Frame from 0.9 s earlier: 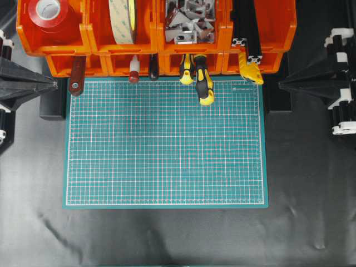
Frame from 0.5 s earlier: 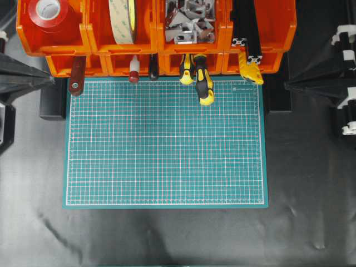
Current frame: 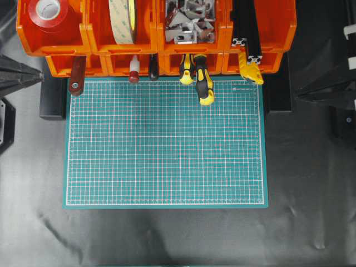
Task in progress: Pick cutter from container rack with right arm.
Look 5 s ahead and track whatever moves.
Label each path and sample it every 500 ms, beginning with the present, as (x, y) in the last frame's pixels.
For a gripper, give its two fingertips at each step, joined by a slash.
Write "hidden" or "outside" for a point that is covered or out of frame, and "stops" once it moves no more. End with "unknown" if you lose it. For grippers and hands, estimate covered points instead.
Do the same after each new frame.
yellow utility cutter: (245, 57) (245, 57) (245, 57) (245, 57) (245, 57) (245, 57) (245, 57) (246, 58) (253, 66) (242, 114) (227, 171)
robot's left gripper: (47, 73)/(46, 79) (48, 75)/(47, 81) (48, 75)/(47, 81) (48, 76)/(48, 82) (48, 77)/(48, 82) (48, 78)/(48, 84) (47, 78)/(47, 83) (46, 79)/(45, 84) (34, 75)/(33, 80) (33, 74)/(32, 80) (28, 74)/(27, 79)
robot's right gripper: (301, 100)/(299, 92) (275, 107)/(274, 100) (270, 113)/(270, 106) (256, 127)/(258, 92) (246, 109)/(249, 76) (244, 105)/(248, 71) (242, 100)/(246, 72) (243, 95)/(247, 77) (250, 104)/(254, 87) (248, 126)/(251, 108) (242, 215)/(241, 197)

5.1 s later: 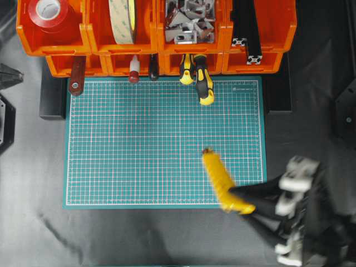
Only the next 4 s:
yellow utility cutter: (224, 182) (175, 182) (154, 144) (162, 145) (167, 148) (168, 154) (168, 159) (165, 165) (165, 165)
robot's left gripper: (24, 73)/(24, 78) (29, 76)/(28, 82) (32, 78)/(31, 83) (39, 85)/(38, 90) (45, 90)/(44, 96) (44, 92)/(43, 97) (40, 91)/(39, 97) (36, 87)/(35, 93) (35, 87)/(34, 92)
robot's right gripper: (234, 227)/(231, 211) (187, 218)/(179, 206) (165, 177)/(157, 165) (173, 176)/(165, 165) (182, 180)/(174, 169) (185, 179)/(176, 168) (196, 192)/(180, 172) (207, 193)/(190, 166) (226, 179)/(217, 142)

